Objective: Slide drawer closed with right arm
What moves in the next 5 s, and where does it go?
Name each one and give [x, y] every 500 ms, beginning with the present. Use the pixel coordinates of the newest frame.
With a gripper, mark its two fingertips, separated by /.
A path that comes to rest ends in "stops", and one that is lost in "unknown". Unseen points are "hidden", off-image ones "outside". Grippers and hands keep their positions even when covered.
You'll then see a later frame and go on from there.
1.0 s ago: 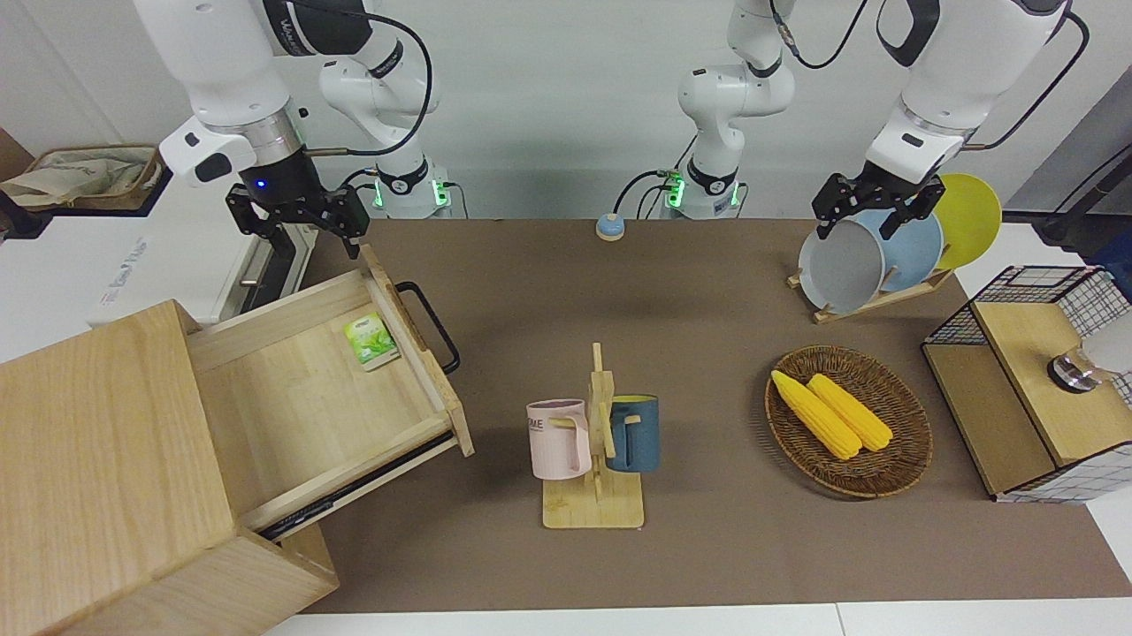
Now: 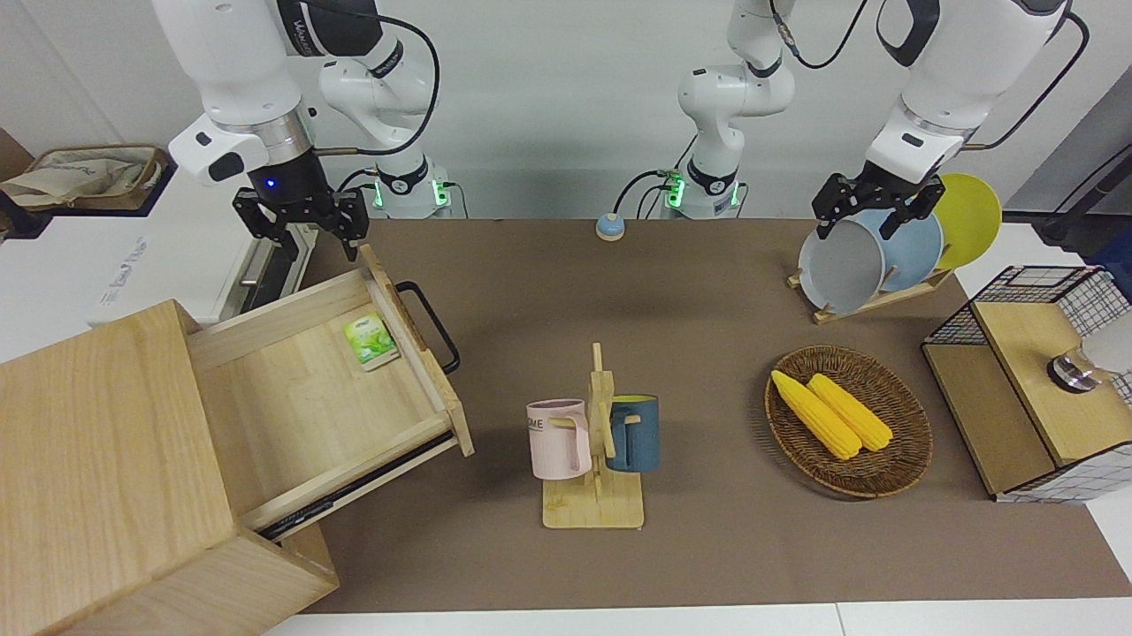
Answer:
wooden drawer with black handle: [320, 397] [320, 397] [320, 397] [320, 397] [320, 397] [320, 397] [320, 397] [320, 397] [320, 397] [290, 413] [246, 435]
small green packet: [370, 341] [370, 341] [370, 341] [370, 341] [370, 341] [370, 341] [370, 341] [370, 341] [370, 341] [339, 355] [291, 375]
robot's right gripper: [296, 255]/[351, 255] [324, 259]/[328, 259] [326, 248]/[327, 248] [381, 223]/[382, 223] [464, 225]/[465, 225] [492, 261]/[493, 261] [495, 288]/[496, 289] [484, 319]/[484, 319] [456, 333]/[456, 333] [428, 351]/[428, 351] [384, 368]/[385, 369]

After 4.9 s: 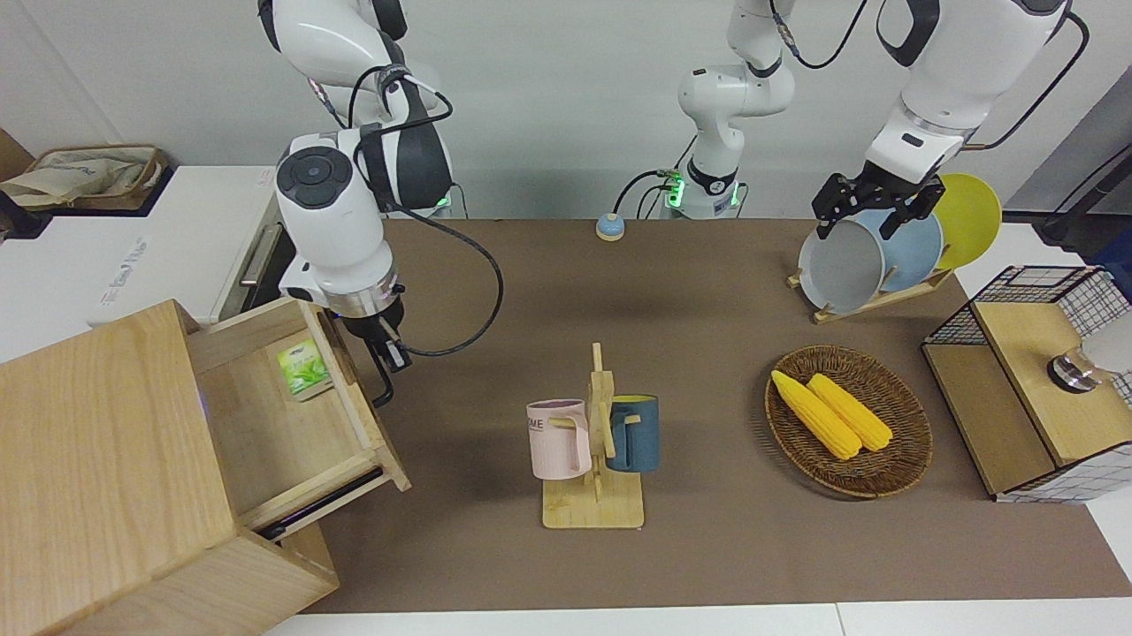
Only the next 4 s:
wooden drawer with black handle: [258, 429] [213, 453] [170, 475] [143, 489] stops
small green packet: [304, 369] [256, 391] hidden hidden hidden hidden hidden hidden hidden
robot's right gripper: [398, 365]/[398, 365] [348, 373]/[348, 374] [297, 377]/[297, 378] [270, 379]/[270, 379] [269, 379]/[269, 380] [297, 378]/[297, 378] [390, 323]/[390, 323] [388, 264]/[389, 264] [366, 247]/[392, 248]

